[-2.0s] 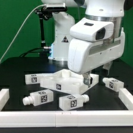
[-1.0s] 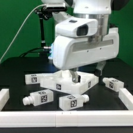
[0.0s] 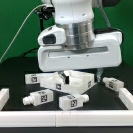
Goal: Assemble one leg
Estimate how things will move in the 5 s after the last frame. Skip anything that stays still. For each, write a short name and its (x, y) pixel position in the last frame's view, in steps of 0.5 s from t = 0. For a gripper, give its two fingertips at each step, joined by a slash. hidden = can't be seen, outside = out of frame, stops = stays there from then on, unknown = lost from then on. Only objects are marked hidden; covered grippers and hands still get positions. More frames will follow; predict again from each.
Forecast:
white table leg with tags: (73, 102) (73, 102) (73, 102) (73, 102) (73, 102) (74, 102) (76, 103) (58, 89) (44, 80) (32, 75) (23, 74)
gripper: (69, 83)/(94, 82) (71, 84)/(93, 87) (72, 94)/(88, 102) (72, 95)/(88, 103) (64, 91)/(80, 98) (68, 97)/(85, 104) (72, 99)/(80, 102) (46, 78)/(54, 80) (44, 78)/(52, 79) (24, 69)/(31, 70) (23, 70)/(31, 70)

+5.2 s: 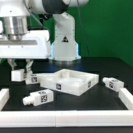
white table leg with tags: (21, 75) (8, 79) (8, 83) (9, 85) (10, 85) stops
gripper: (18, 71)/(26, 72) (4, 75)/(12, 76) (4, 80)/(10, 80) (4, 82)/(11, 82) (16, 75)/(33, 76) (28, 73)/(46, 74) (45, 74)/(63, 74) (47, 79)/(62, 78) (56, 83)/(65, 80) (60, 90)/(70, 84) (55, 90)/(66, 84)

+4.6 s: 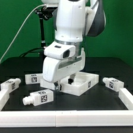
white square tabletop: (70, 82) (71, 82) (73, 81) (77, 82) (83, 83) (89, 84) (93, 90) (95, 95) (99, 98) (101, 99) (101, 99)
white table leg with tags: (114, 84) (114, 84) (114, 84) (117, 85) (121, 86) (126, 87) (127, 88) stops
gripper: (59, 90)/(70, 84) (55, 90)/(66, 84) (60, 88)/(63, 86) (62, 82)/(63, 82) (66, 72)/(68, 72) (67, 74)/(69, 74) (67, 88)/(68, 88) (68, 92)/(69, 92) (69, 99)/(71, 100) (70, 102)/(71, 102) (63, 101)/(77, 101)

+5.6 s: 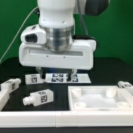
white table leg with tags: (10, 85) (10, 85) (10, 85) (10, 85) (10, 85) (10, 85) (15, 81) (37, 62) (44, 66) (68, 64) (90, 64)
gripper: (45, 78)/(67, 80) (31, 71)/(52, 73) (11, 65)/(31, 68) (0, 77)/(18, 80) (0, 79)/(17, 83) (0, 83)/(14, 87) (8, 81)/(16, 83) (31, 62)/(40, 63) (48, 63)/(57, 64) (70, 55)/(80, 55) (90, 59)/(100, 59)

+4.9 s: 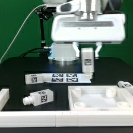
white table leg with tags: (88, 63) (100, 70) (110, 73) (119, 77) (124, 82) (124, 86) (126, 88) (125, 90) (124, 92) stops
gripper: (82, 58)/(93, 58) (94, 64)/(105, 65) (106, 67)/(117, 67) (120, 69)/(131, 69) (117, 76)/(128, 77) (119, 81)/(129, 82) (120, 82)/(131, 82) (119, 86)/(130, 86) (117, 87)/(131, 87) (113, 76)/outside (110, 72)/outside

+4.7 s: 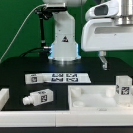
gripper: (111, 70)/outside (111, 72)/outside (112, 85)/outside (115, 89)/(132, 89) (118, 88)/(130, 90) (120, 89)/(128, 92) (117, 88)/(132, 93) (113, 87)/outside (114, 88)/outside (120, 88)/outside (122, 88)/(132, 91)

